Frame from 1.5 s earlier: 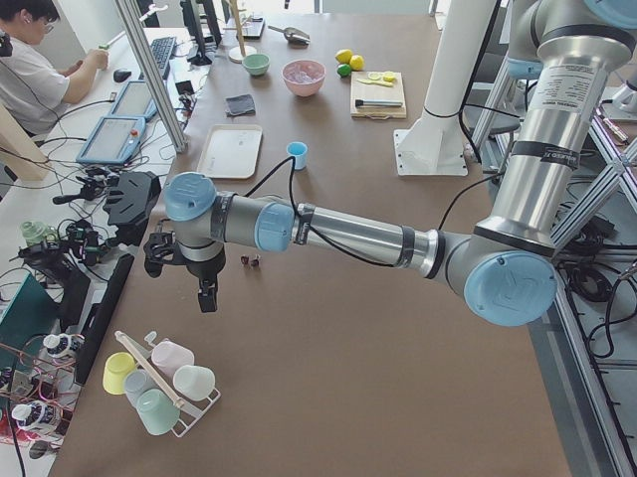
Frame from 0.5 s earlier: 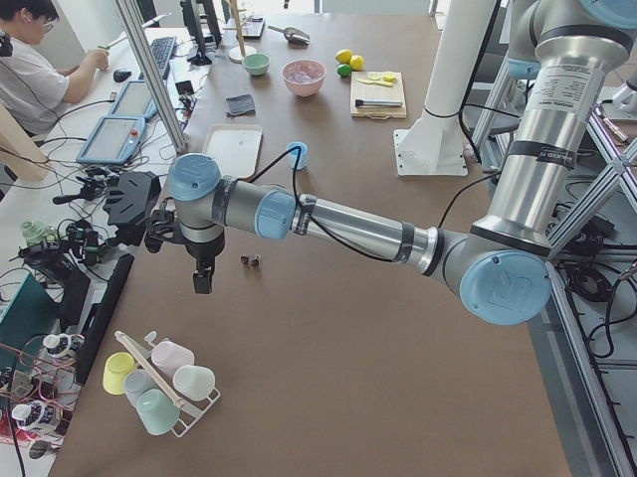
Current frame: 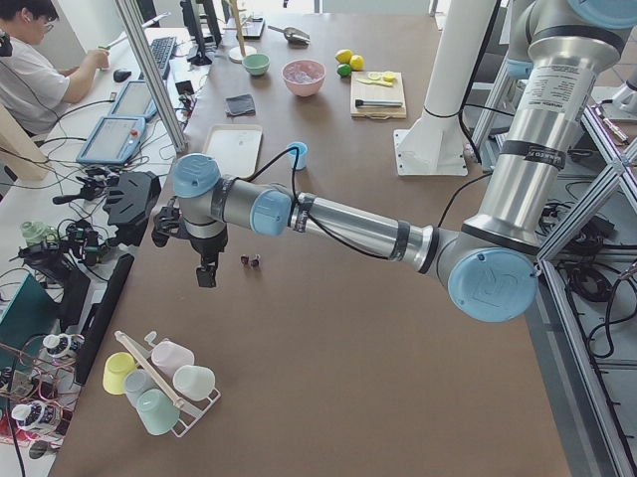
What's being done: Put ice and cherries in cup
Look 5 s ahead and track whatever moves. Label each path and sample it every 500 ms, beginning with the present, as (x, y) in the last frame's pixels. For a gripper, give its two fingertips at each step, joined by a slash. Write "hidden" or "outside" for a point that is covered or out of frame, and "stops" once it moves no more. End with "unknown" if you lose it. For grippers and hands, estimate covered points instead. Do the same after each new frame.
clear ice cube: (300, 78) (300, 78) (300, 78) (300, 78) (300, 78) (300, 78) (300, 78) (300, 78) (298, 75) (291, 66) (282, 54)
robot's left gripper: (212, 285)/(220, 253) (209, 281)/(218, 250) (208, 278)/(218, 247) (208, 276)/(218, 245) (206, 273)/(217, 242) (207, 273)/(217, 243) (208, 276)/(218, 245) (211, 281)/(221, 250) stops
robot's right gripper: (282, 3)/outside (282, 2)/outside (280, 12)/(278, 3) (275, 35)/(278, 26) (280, 57)/(285, 46) (289, 70)/(294, 59) (294, 75)/(299, 63) (296, 77)/(300, 67) (296, 74)/(298, 70) (290, 66)/(292, 62) (280, 48)/(281, 45)

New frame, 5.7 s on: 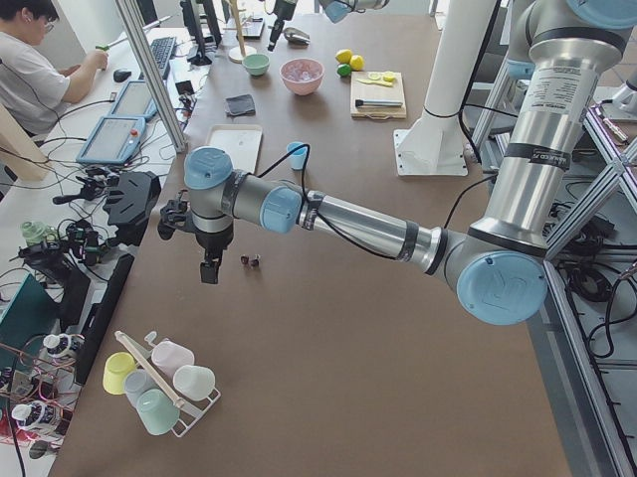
clear ice cube: (270, 51) (272, 78) (277, 99) (282, 119) (287, 136) (290, 137) (294, 137) hidden hidden hidden hidden
robot's right gripper: (266, 51)/(267, 49) (269, 74)/(270, 71) (271, 102)/(272, 98) (282, 121)/(282, 118) (284, 135)/(284, 132) (290, 140)/(290, 137) (289, 134)/(288, 127) (275, 99)/(275, 94) (270, 71)/(272, 65) (281, 57)/(283, 49) (293, 61)/(296, 49)

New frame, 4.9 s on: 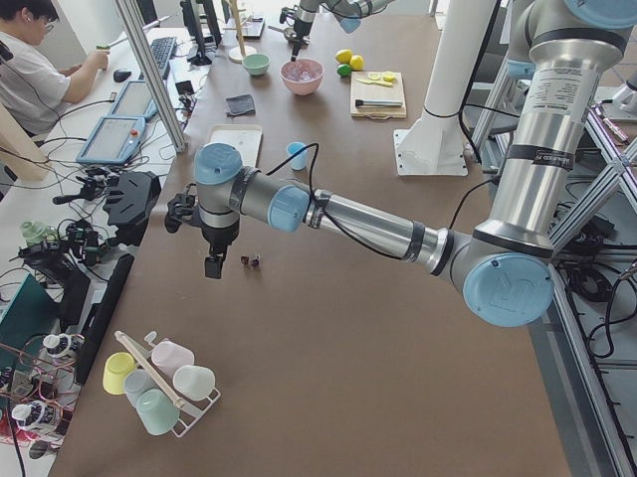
clear ice cube: (306, 77) (306, 77) (306, 77) (306, 77) (306, 77) (300, 74) (291, 70) (282, 66) (279, 75) (279, 92) (285, 108)
robot's left gripper: (217, 276)/(227, 246) (217, 276)/(227, 245) (217, 275)/(227, 245) (217, 275)/(228, 244) (217, 274)/(228, 244) (217, 274)/(228, 244) (217, 271)/(228, 241) (217, 267)/(228, 237) (218, 260)/(230, 231) (219, 254)/(231, 225) (219, 251)/(232, 222)
robot's right gripper: (292, 59)/(295, 48) (297, 67)/(299, 55) (301, 71)/(302, 62) (302, 73)/(303, 65) (303, 74)/(304, 66) (301, 71)/(301, 67) (293, 61)/(294, 58) (278, 58)/(279, 56) (276, 69)/(276, 66) (276, 92)/(276, 89) (284, 114)/(283, 111)

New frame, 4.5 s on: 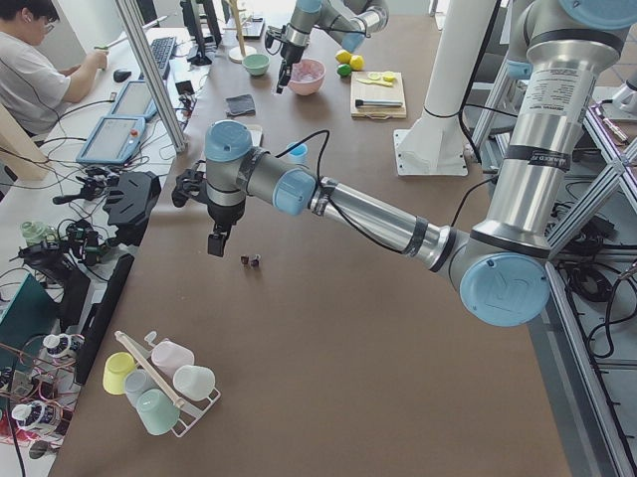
clear ice cube: (279, 92) (285, 109) (292, 125) (297, 139) (300, 144) hidden hidden hidden hidden hidden hidden
robot's left gripper: (219, 254)/(231, 225) (219, 251)/(232, 223) (222, 255)/(235, 226) (224, 260)/(237, 231) (225, 261)/(237, 232) (225, 264)/(238, 235) (229, 270)/(241, 240) stops
robot's right gripper: (276, 93)/(276, 90) (284, 114)/(284, 111) (291, 129)/(290, 126) (294, 138)/(293, 136) (296, 140)/(294, 135) (285, 113)/(281, 106) (273, 71)/(271, 66) (279, 53)/(279, 46) (287, 55)/(289, 45) (290, 59)/(294, 49) (295, 64)/(300, 53)

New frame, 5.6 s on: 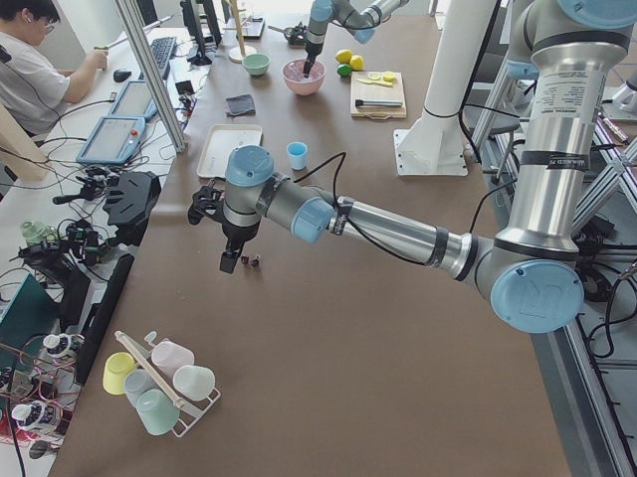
robot's right gripper: (304, 73)/(309, 60) (302, 73)/(308, 62) (302, 74)/(307, 64) (303, 77)/(308, 66) (303, 80)/(308, 70) (303, 78)/(306, 72) (302, 72)/(302, 72) (299, 68)/(300, 68) (300, 73)/(303, 67) (302, 78)/(308, 65) (305, 78)/(309, 69)

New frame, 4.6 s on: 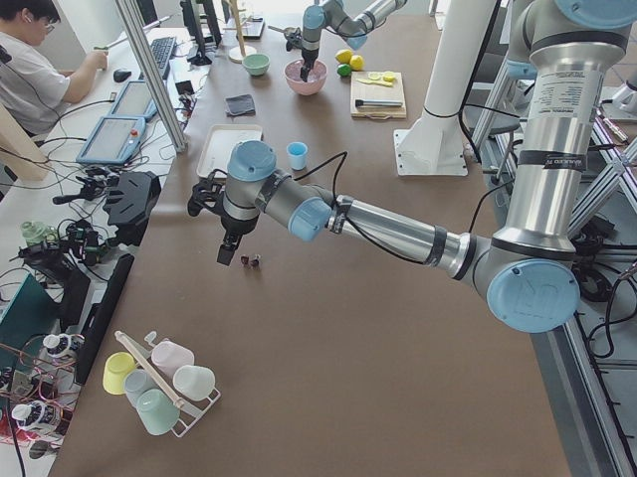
clear ice cube: (309, 81) (309, 81) (309, 81) (309, 81) (309, 81) (309, 81) (306, 77) (301, 70) (295, 64) (288, 75) (281, 86)
robot's left gripper: (225, 261)/(238, 232) (224, 259)/(238, 230) (224, 258)/(238, 230) (224, 258)/(238, 229) (221, 258)/(235, 230) (220, 259)/(234, 230) (220, 259)/(234, 231) (219, 258)/(233, 230) (216, 247)/(230, 219) (216, 239)/(232, 212) (220, 236)/(236, 210)
robot's right gripper: (303, 78)/(308, 66) (306, 78)/(310, 69) (306, 78)/(311, 69) (306, 78)/(310, 69) (306, 78)/(310, 70) (306, 78)/(310, 70) (307, 79)/(310, 72) (306, 76)/(307, 72) (290, 58)/(292, 55) (271, 52)/(272, 49) (274, 73)/(274, 71)

